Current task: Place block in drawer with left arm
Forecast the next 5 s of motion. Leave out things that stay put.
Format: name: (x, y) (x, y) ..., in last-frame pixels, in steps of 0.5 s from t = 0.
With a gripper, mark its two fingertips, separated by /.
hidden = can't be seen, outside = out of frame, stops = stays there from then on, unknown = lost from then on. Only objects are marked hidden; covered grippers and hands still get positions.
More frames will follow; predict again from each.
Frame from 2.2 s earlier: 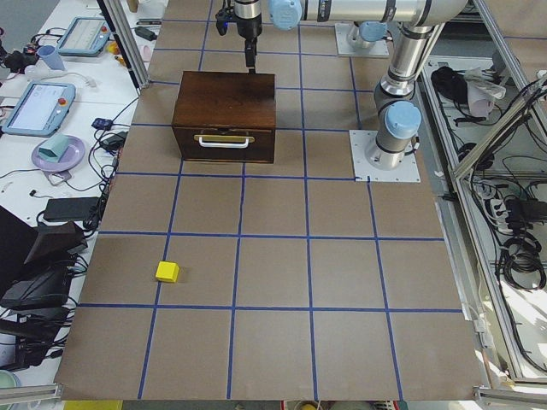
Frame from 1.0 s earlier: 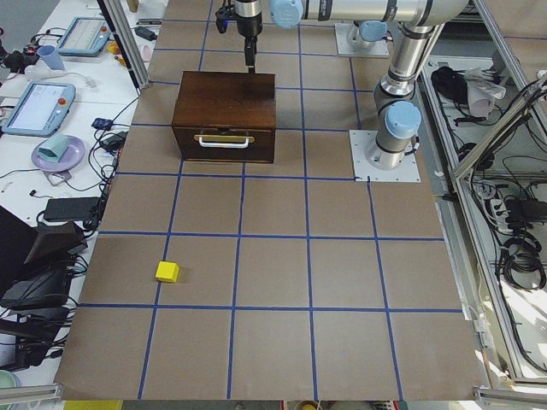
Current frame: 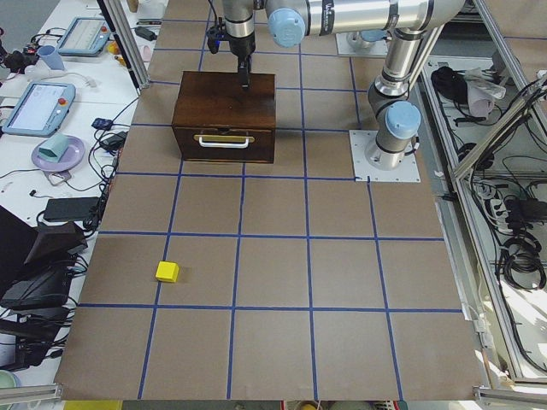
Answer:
robot's left gripper: (246, 91)/(248, 72) (240, 122)/(243, 101) (234, 148)/(238, 125) (229, 162)/(234, 138) (224, 167)/(230, 143) (221, 168)/(226, 145) (220, 167)/(225, 143) (221, 169)/(224, 145) (222, 170)/(225, 146) (223, 171)/(225, 147) (222, 175)/(225, 152)

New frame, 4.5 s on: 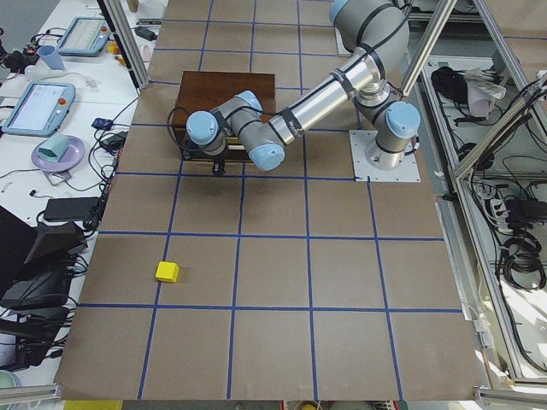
wooden drawer with white handle: (225, 132) (224, 135) (224, 137) (224, 139) (224, 140) (224, 140) (223, 141) stops
robot's left gripper: (223, 171)/(225, 147) (222, 176)/(225, 152) (221, 180)/(224, 157) (221, 183)/(225, 160) (222, 183)/(225, 160) (221, 183)/(225, 160) (222, 185)/(226, 163) (223, 187)/(227, 164) (221, 187)/(225, 164) stops

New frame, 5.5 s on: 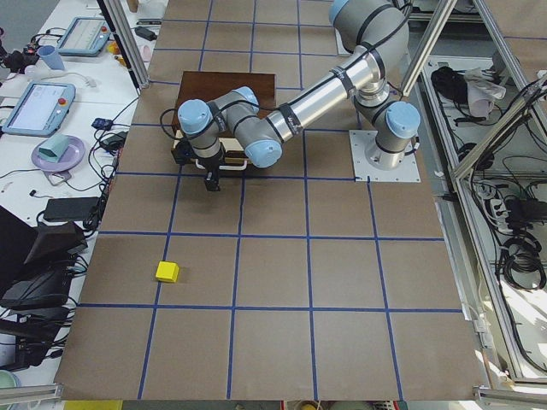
robot's left gripper: (218, 190)/(223, 167) (217, 190)/(223, 168) (219, 194)/(224, 171) (217, 199)/(223, 176) (217, 198)/(223, 175) (216, 197)/(222, 174) (217, 193)/(223, 170) (212, 200)/(219, 175) (203, 218)/(210, 194) (198, 235)/(204, 210) (186, 255)/(195, 229)

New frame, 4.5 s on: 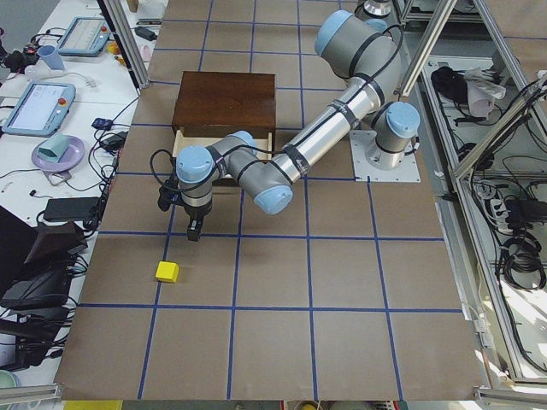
yellow block: (168, 272) (168, 272) (168, 272) (168, 272) (168, 272) (167, 269) (168, 257) (179, 216) (189, 175) (201, 146) (210, 139)
robot's left gripper: (197, 236)/(203, 211) (185, 256)/(194, 231) (171, 269)/(184, 244) (162, 279)/(177, 255) (161, 284)/(175, 260) (164, 281)/(172, 267) (166, 269)/(174, 255) (180, 230)/(186, 214) (191, 181)/(194, 165) (204, 152)/(205, 138) (214, 146)/(214, 132)

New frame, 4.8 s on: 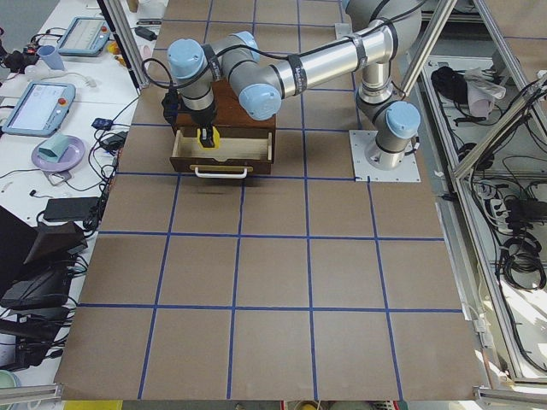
yellow block: (209, 138) (213, 142) (218, 147) (219, 148) stops
robot's left gripper: (211, 147)/(212, 133) (217, 150)/(217, 137) (221, 155)/(221, 141) (222, 156)/(222, 143) (221, 160)/(222, 138) (221, 155)/(221, 132) (222, 143)/(222, 121) (226, 109)/(225, 89) (236, 84)/(237, 67) (251, 80)/(253, 62) (256, 78)/(258, 61)

